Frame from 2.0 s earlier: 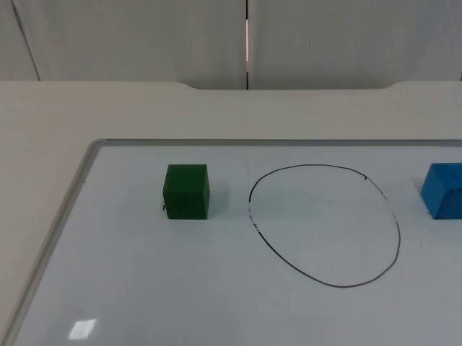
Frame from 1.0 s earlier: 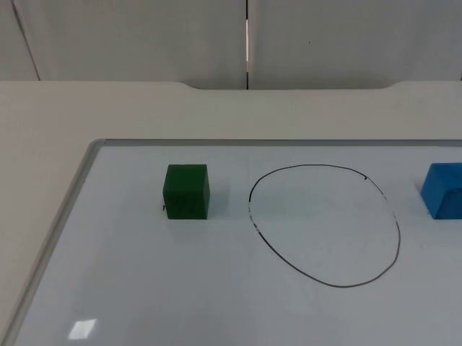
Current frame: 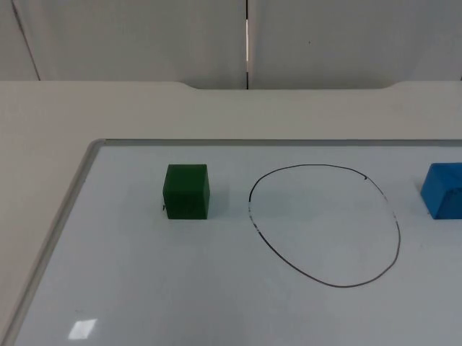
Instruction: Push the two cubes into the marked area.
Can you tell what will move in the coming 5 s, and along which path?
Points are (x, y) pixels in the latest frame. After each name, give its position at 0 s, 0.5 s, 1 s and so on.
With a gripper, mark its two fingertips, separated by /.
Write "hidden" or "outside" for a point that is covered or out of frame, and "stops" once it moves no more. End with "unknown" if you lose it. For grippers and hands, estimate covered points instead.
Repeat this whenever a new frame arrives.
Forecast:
robot's left gripper: outside outside outside/(19, 43) (33, 38)/(33, 38) (74, 108)/(74, 108) (117, 123)/(117, 123) (135, 136)/(135, 136) (128, 155)/(128, 155) (142, 182)/(142, 182) (154, 198)/(154, 198) (163, 194)/(163, 194)

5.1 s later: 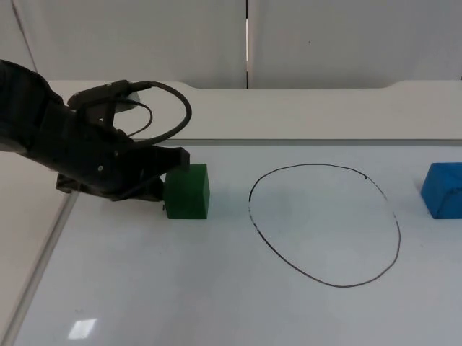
green cube: (186, 192) (198, 192) (210, 193) (216, 194) (222, 194) (234, 196) (252, 200) (271, 205) (287, 209) (296, 211) (300, 212)
robot's left gripper: (164, 194)/(164, 194) (180, 201)/(180, 201) (188, 197)/(188, 197) (196, 197)/(196, 197) (200, 182)/(200, 182) (219, 194)/(219, 194) (239, 195)/(239, 195) (243, 197)/(243, 197) (265, 210)/(265, 210) (275, 216)/(275, 216) (268, 214)/(268, 214)

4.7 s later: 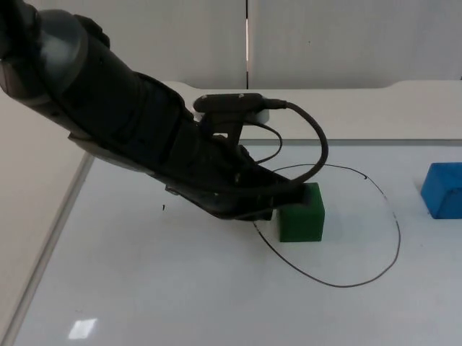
robot's left gripper: (271, 215)/(271, 215) (261, 211)/(261, 211) (258, 108)/(258, 108) (191, 40)/(191, 40) outside outside outside outside outside outside outside

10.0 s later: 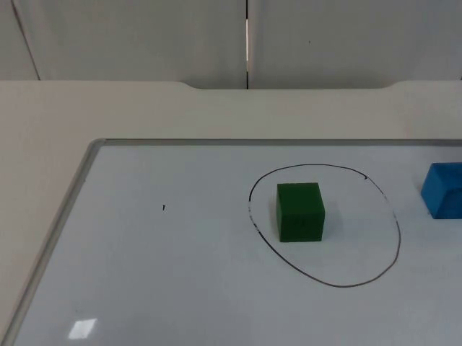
blue cube: (450, 191) (450, 191) (450, 191) (450, 191) (450, 191) (446, 190) (445, 190) (429, 189) (403, 187) (386, 187) (370, 186)
robot's right gripper: outside outside outside outside outside outside outside outside (460, 179)/(460, 179) (439, 170)/(439, 170) (420, 164)/(420, 164)

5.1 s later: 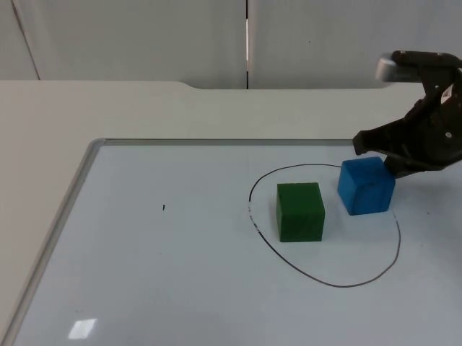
blue cube: (367, 186) (358, 187) (350, 189) stops
robot's right gripper: (420, 164)/(420, 164) (401, 163)/(401, 163) (408, 166)/(408, 166) outside outside outside outside outside outside outside outside

